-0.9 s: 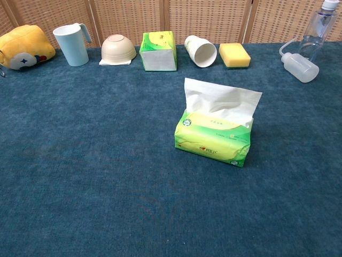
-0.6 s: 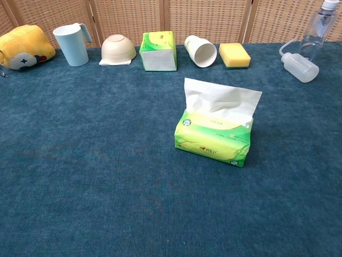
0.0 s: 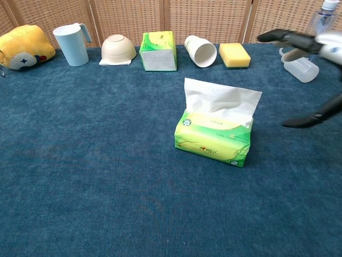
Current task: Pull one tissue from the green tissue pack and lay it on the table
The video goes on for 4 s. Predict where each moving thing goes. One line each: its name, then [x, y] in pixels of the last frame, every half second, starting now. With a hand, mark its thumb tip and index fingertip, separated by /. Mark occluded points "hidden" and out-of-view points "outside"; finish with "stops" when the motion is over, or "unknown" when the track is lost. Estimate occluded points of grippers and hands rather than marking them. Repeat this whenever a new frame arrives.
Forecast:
white tissue: [221, 104] [221, 104] [218, 102] [146, 43] [84, 77] [71, 157] [104, 147] [112, 141] [112, 141]
right robot hand: [283, 124]/[258, 38] [231, 123]/[218, 86] [222, 92]/[236, 88] [156, 33]/[169, 31] [95, 57]/[113, 54] [74, 136]/[85, 100] [124, 120]/[124, 38] [227, 81]/[234, 0] [308, 85]/[309, 1]

